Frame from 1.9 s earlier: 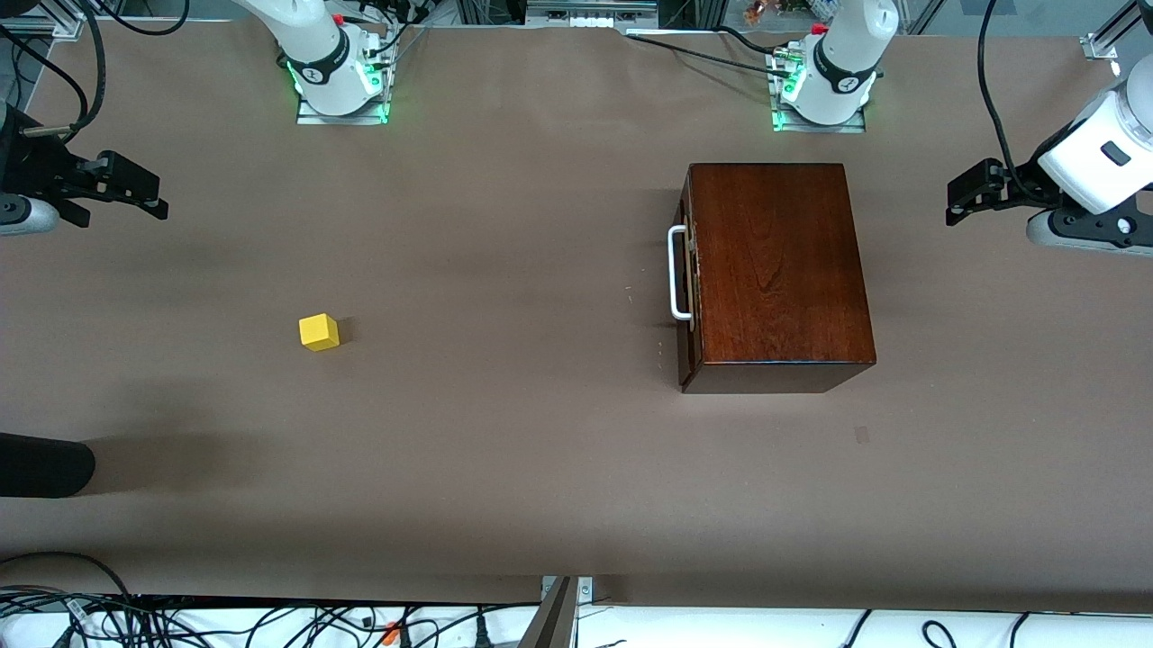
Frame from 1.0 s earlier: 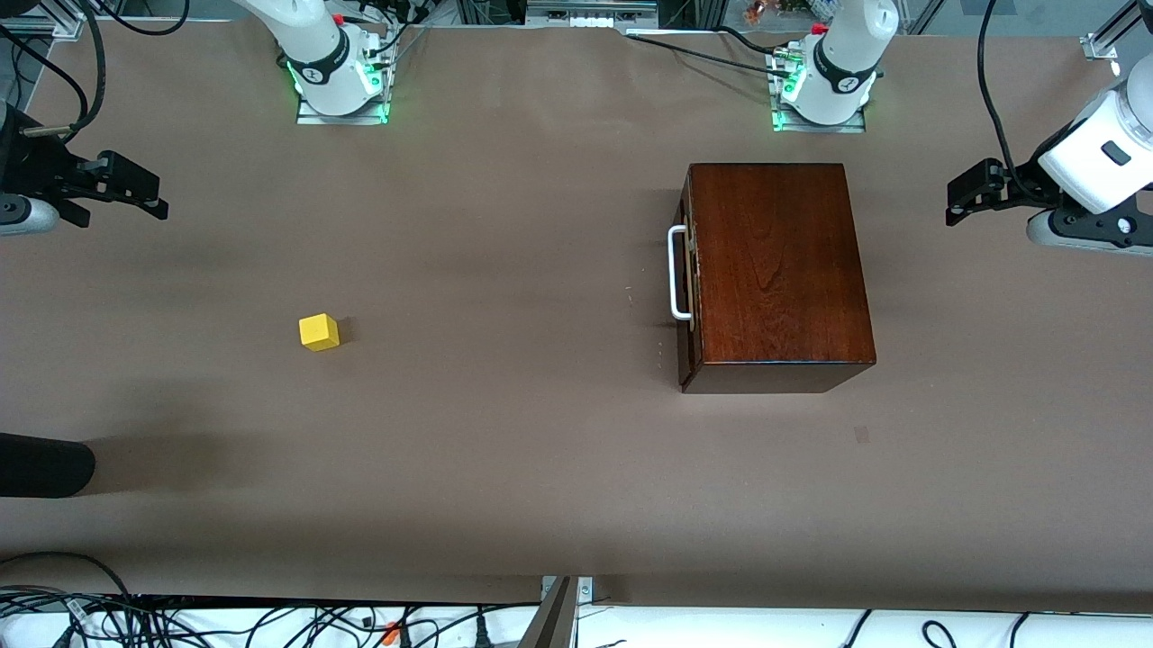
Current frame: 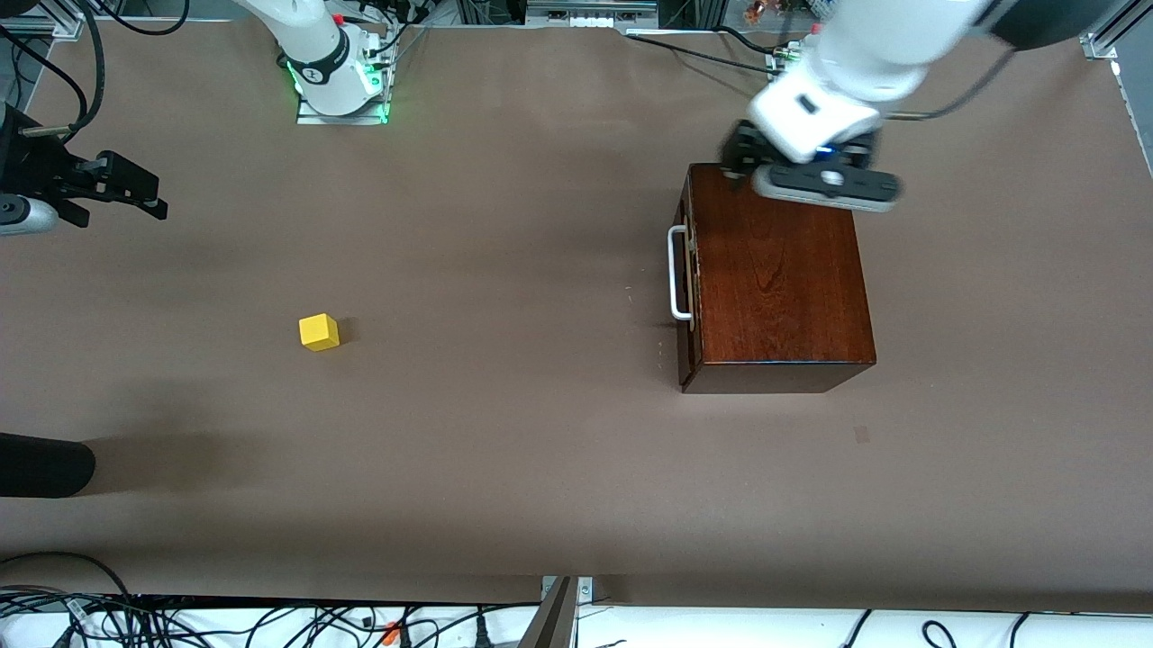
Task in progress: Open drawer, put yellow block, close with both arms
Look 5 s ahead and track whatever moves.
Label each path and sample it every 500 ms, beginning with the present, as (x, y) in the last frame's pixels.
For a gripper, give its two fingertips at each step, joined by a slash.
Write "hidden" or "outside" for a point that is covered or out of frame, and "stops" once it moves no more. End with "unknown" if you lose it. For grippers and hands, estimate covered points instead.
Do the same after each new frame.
wooden drawer with white handle: (753, 274) (753, 274) (753, 274) (753, 274) (753, 274) (753, 274) (753, 274) (749, 274) (740, 274) (729, 274) (720, 274)
robot's left gripper: (733, 184)/(804, 195) (606, 172)/(670, 175) (590, 215)/(648, 212) (606, 252)/(659, 249) (625, 268)/(676, 266) (626, 278)/(676, 277) (626, 282)/(675, 281) (624, 283)/(672, 281) (614, 283)/(663, 281) (600, 282)/(649, 280) (588, 282)/(636, 280)
robot's right gripper: (90, 220)/(162, 213) (90, 220)/(161, 213) (90, 220)/(161, 213) (90, 220)/(161, 213) (90, 220)/(161, 213) (90, 220)/(161, 213) (89, 220)/(161, 213) (89, 220)/(161, 213) (89, 220)/(160, 213) (97, 242)/(169, 235) (134, 291)/(202, 281)

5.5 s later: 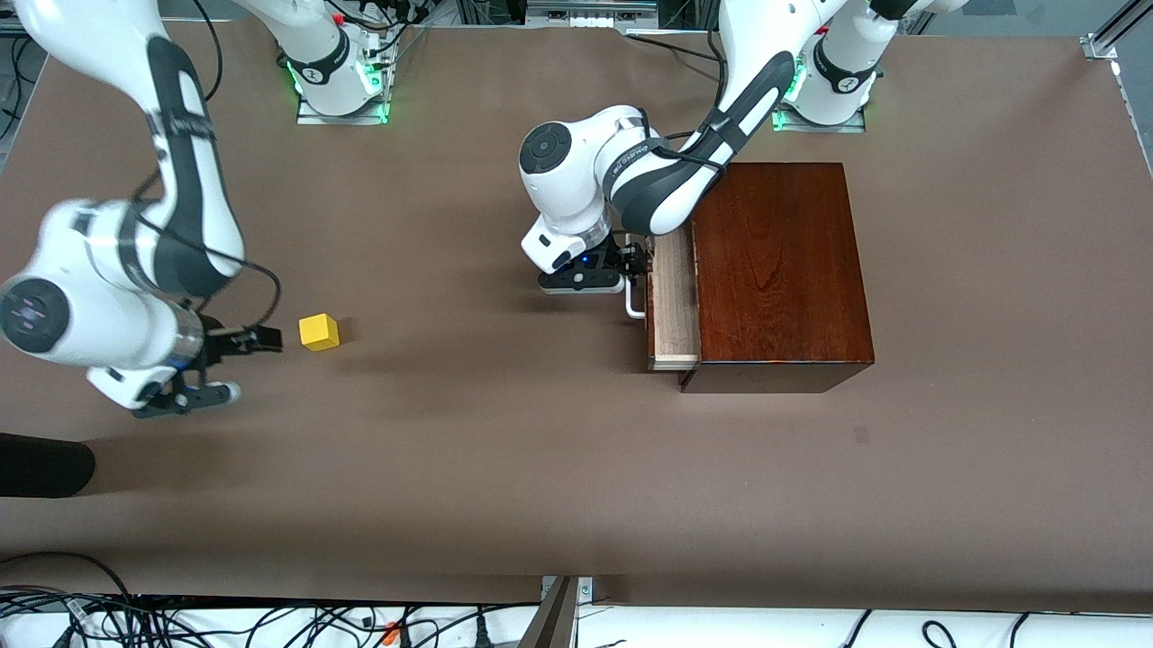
yellow block: (319, 331) (319, 331) (319, 331) (319, 331) (319, 331) (320, 333) (316, 341) (299, 342) (310, 331) (409, 303) (522, 268)
wooden drawer with white handle: (710, 274) (702, 274) (694, 274) (689, 274) (680, 274) (669, 274) stops
robot's left gripper: (582, 281)/(630, 280) (578, 280)/(626, 280) (561, 270)/(609, 267) (560, 268)/(609, 264) (552, 267)/(600, 263) (541, 266)/(590, 262) (530, 246)/(582, 242) (603, 227)/(665, 225) (736, 227)/(805, 227) (861, 219)/(934, 221) (938, 209)/(1011, 214)
robot's right gripper: (222, 357)/(277, 348) (276, 369)/(325, 360) (275, 347)/(322, 339) (286, 332)/(332, 325) (292, 329)/(336, 323) (303, 330)/(329, 326) (298, 337)/(324, 333) (276, 344)/(305, 337) (277, 329)/(309, 321) (398, 293)/(432, 290) (516, 261)/(550, 261)

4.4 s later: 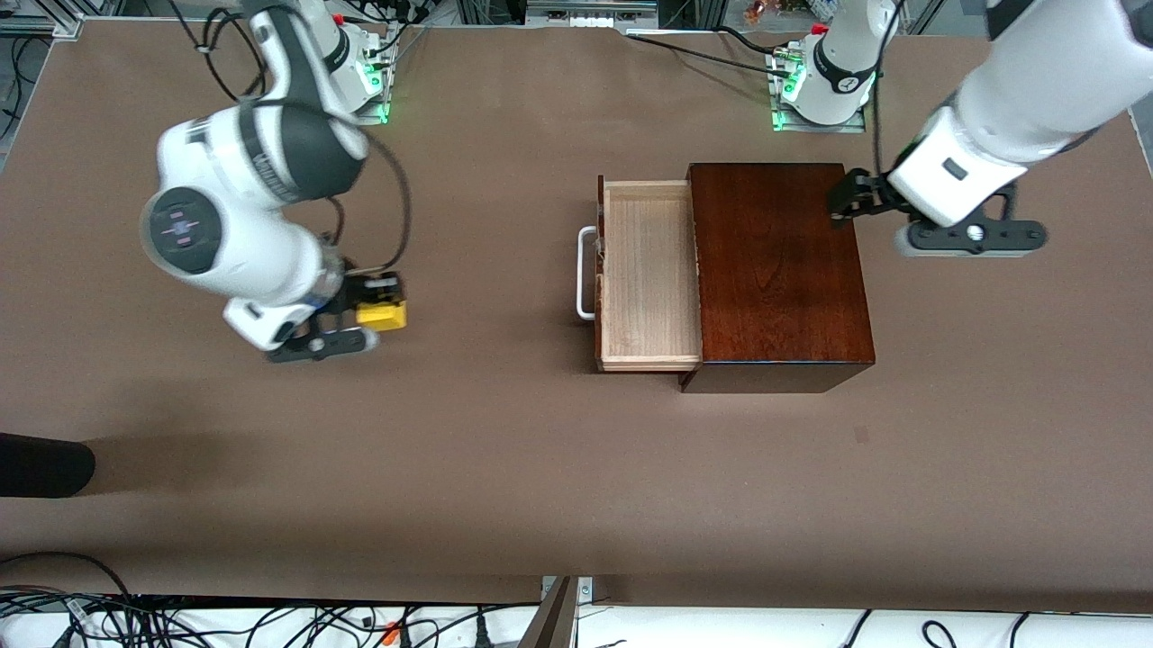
yellow block: (380, 313) (503, 272) (584, 258) (630, 253) (645, 250) (644, 254) (641, 259) (640, 261) (638, 264) (632, 268) (626, 270)
robot's left gripper: (837, 221)/(910, 222) (933, 209)/(1006, 214) (928, 221)/(1000, 228) stops
robot's right gripper: (367, 303)/(400, 299) (488, 268)/(522, 268) (579, 246)/(612, 248) (618, 241)/(651, 243) (630, 237)/(664, 235) (624, 250)/(655, 242) (630, 253)/(657, 238) (631, 261)/(650, 241) (626, 270)/(640, 248) (624, 275)/(634, 252) (619, 278)/(626, 254)

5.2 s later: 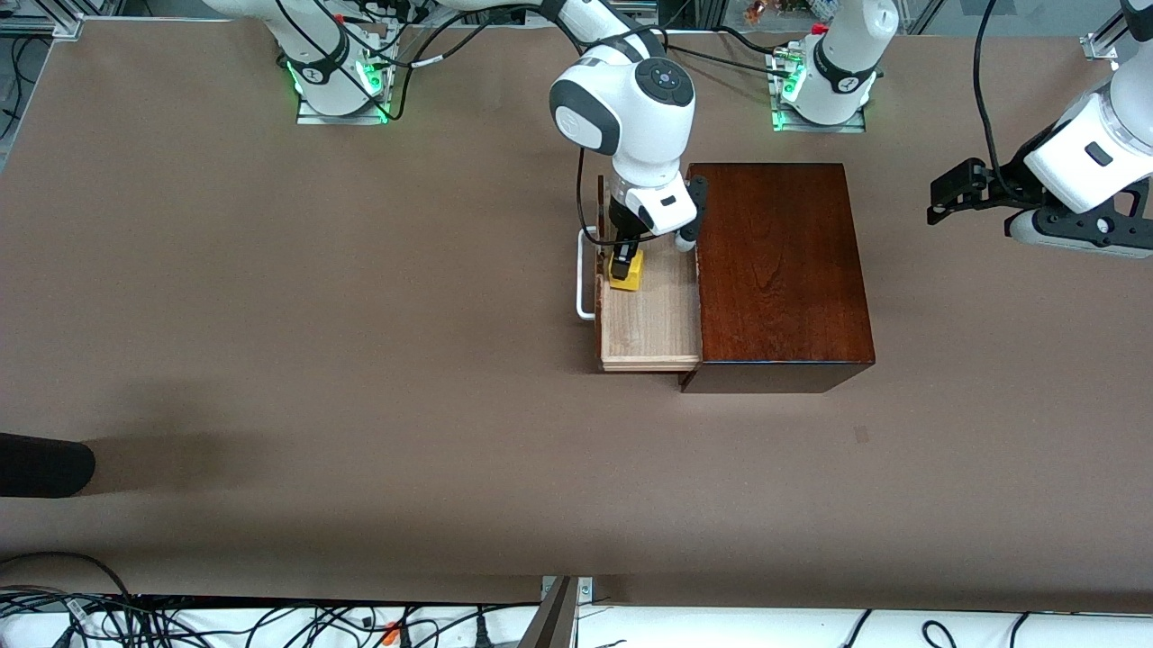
robot's left gripper: (932, 217)/(1003, 227) (931, 217)/(1003, 227) (931, 217)/(1003, 227) (931, 217)/(1003, 228) (930, 215)/(1003, 227) (830, 204)/(899, 228) (688, 164)/(742, 206) (561, 162)/(596, 213) (535, 206)/(546, 253) (558, 229)/(558, 277) (579, 238)/(579, 285)
robot's right gripper: (618, 278)/(625, 255) (612, 287)/(624, 247) (613, 276)/(630, 232) (499, 293)/(540, 243) (273, 278)/(340, 236) (141, 237)/(212, 206) (138, 208)/(210, 195) (141, 202)/(212, 195) (126, 210)/(198, 204) (117, 220)/(188, 215) (115, 224)/(186, 219)

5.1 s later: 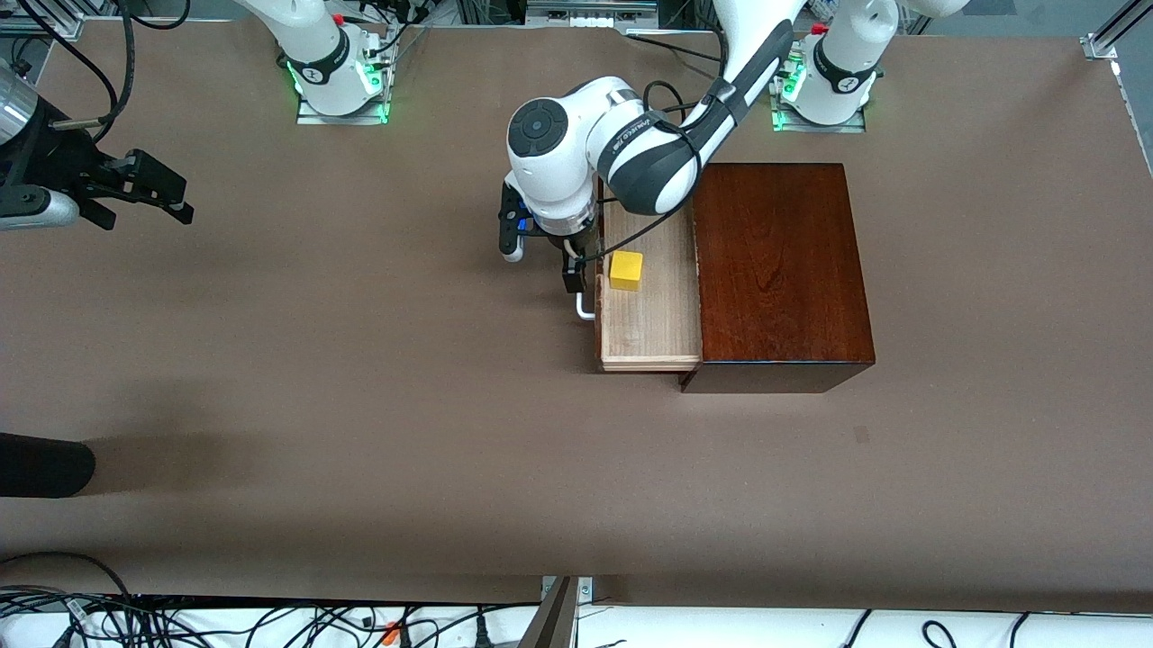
yellow block: (625, 270) (634, 271) (649, 272) (663, 272) hidden hidden hidden hidden hidden hidden hidden
wooden drawer with white handle: (661, 274) (670, 275) (685, 277) (699, 276) (728, 275) (753, 274) stops
robot's left gripper: (582, 237)/(581, 285) (594, 243)/(595, 291) (613, 248)/(616, 296) (626, 249)/(629, 297) (663, 261)/(669, 310) (686, 270)/(694, 320) (674, 269)/(682, 319) (610, 240)/(634, 285) (676, 247)/(727, 288) (773, 247)/(842, 281) (844, 238)/(921, 257)

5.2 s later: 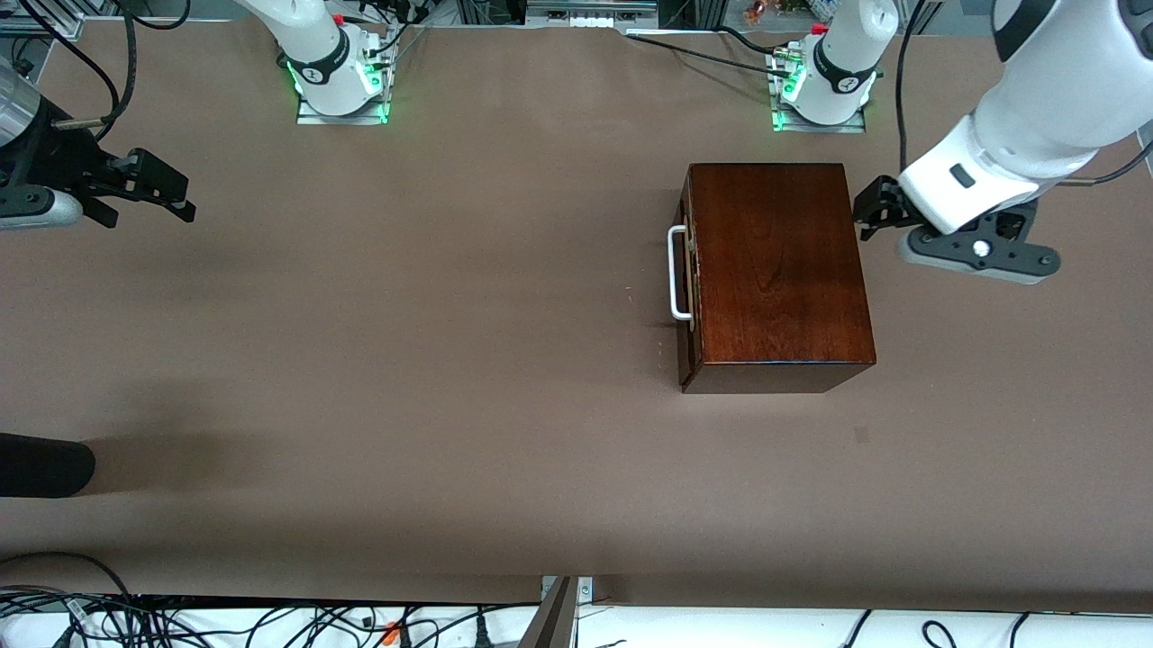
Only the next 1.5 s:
robot's left gripper: (865, 233)/(942, 248) (928, 216)/(1003, 221) (935, 210)/(1011, 216) (937, 210)/(1012, 216)

